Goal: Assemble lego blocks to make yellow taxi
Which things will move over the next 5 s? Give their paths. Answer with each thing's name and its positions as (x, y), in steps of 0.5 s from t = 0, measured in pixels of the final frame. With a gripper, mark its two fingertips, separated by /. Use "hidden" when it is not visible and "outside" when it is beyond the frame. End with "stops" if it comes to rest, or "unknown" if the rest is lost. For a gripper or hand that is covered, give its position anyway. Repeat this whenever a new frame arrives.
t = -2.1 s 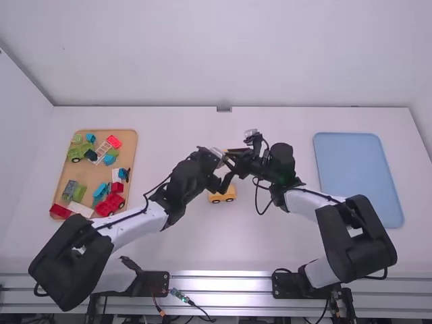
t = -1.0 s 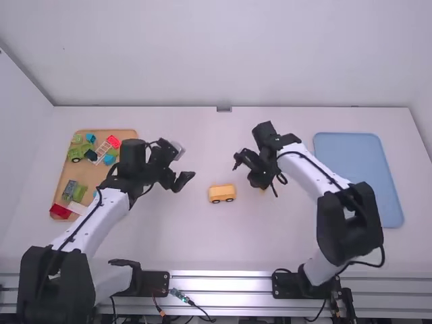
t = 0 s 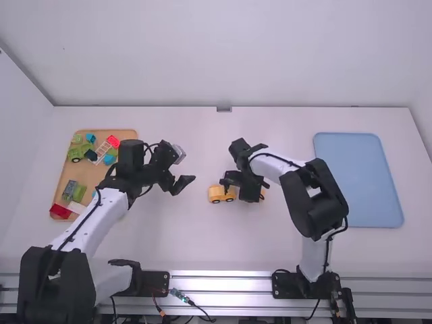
robot's left gripper: (178, 156)/(194, 177) (177, 152)/(194, 173) (192, 158)/(202, 183) (217, 173)/(219, 200) (220, 180)/(225, 205) (221, 181)/(225, 203) (222, 187)/(223, 203) (222, 190)/(223, 205) (223, 194)/(222, 209) stops
robot's right gripper: (249, 201)/(251, 185) (248, 200)/(253, 176) (253, 191)/(261, 165) (255, 203)/(262, 179) (253, 205)/(259, 185) (253, 205)/(259, 186) (253, 203)/(259, 184) (252, 200)/(258, 184) (253, 199)/(255, 189) stops

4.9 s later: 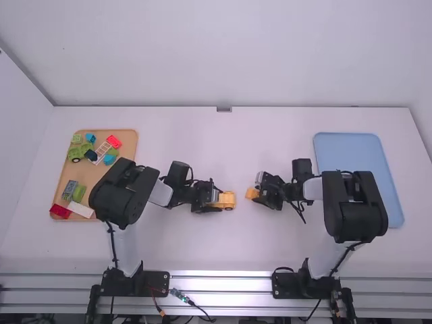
yellow lego block: (254, 194) (253, 195) (253, 195) (253, 194) (250, 194) (244, 193) (235, 192) (228, 195) (228, 194) (227, 196) (226, 198)
robot's right gripper: (253, 199)/(255, 188) (250, 199)/(251, 191) (252, 199)/(254, 191) (254, 200)/(256, 190) (251, 198)/(253, 192) (243, 198)/(244, 191) (235, 199)/(235, 192) (229, 200)/(229, 193) (229, 198)/(230, 192) (224, 198)/(224, 191) (224, 203)/(224, 196)

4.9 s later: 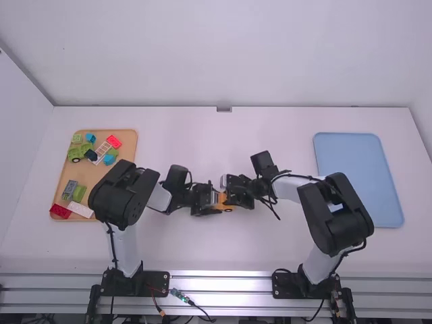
robot's right gripper: (224, 202)/(224, 196) (224, 202)/(224, 195) (223, 202)/(223, 195) (223, 202)/(224, 195) (222, 202)/(223, 195) (223, 203)/(224, 196) (223, 203)/(224, 196) (224, 202)/(224, 196) (225, 204)/(226, 194) (226, 207)/(228, 188) (229, 206)/(232, 183)

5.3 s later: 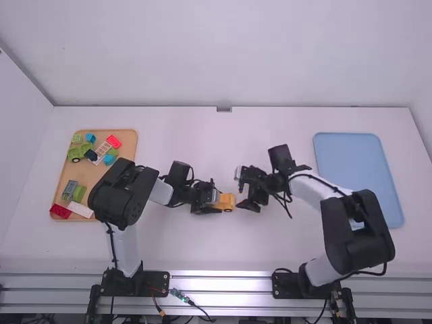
yellow toy car base: (221, 202) (221, 202) (221, 202) (221, 202) (223, 199) (255, 180) (305, 170) (345, 175) (345, 182) (344, 184) hidden
yellow lego block: (224, 198) (224, 198) (224, 198) (224, 197) (226, 195) (257, 176) (307, 168) (348, 174) (347, 181) (347, 182) hidden
robot's left gripper: (222, 195)/(221, 211) (220, 189)/(220, 214) (208, 181)/(210, 209) (190, 170)/(195, 198) (190, 170)/(195, 198) (190, 169)/(195, 197) (191, 162)/(196, 191) (190, 160)/(197, 188) (190, 160)/(197, 189) (190, 156)/(198, 184) (166, 156)/(188, 168)
robot's right gripper: (236, 206)/(240, 180) (235, 207)/(239, 181) (227, 213)/(232, 188) (215, 212)/(218, 188) (216, 206)/(218, 192) (244, 192)/(251, 180) (311, 162)/(327, 157) (338, 172)/(354, 172) (333, 175)/(360, 178) (338, 171)/(366, 179) (319, 145)/(349, 148)

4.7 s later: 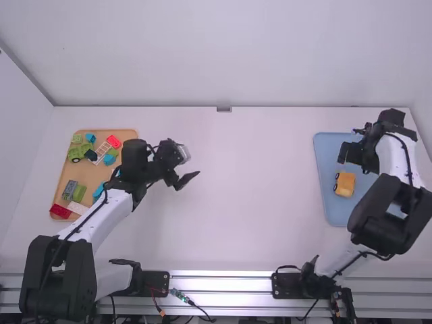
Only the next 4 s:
robot's left gripper: (183, 146)/(198, 171) (154, 154)/(180, 160) (139, 142)/(165, 144) (130, 144)/(151, 145) (135, 170)/(144, 171) (143, 189)/(144, 189) (141, 188)/(141, 188) stops
robot's right gripper: (341, 160)/(370, 168) (303, 141)/(333, 141) (273, 129)/(299, 126) (297, 121)/(318, 121) (307, 119)/(320, 119) (317, 134)/(318, 134) (313, 165)/(313, 165) (308, 184)/(308, 184) (307, 190)/(307, 190)

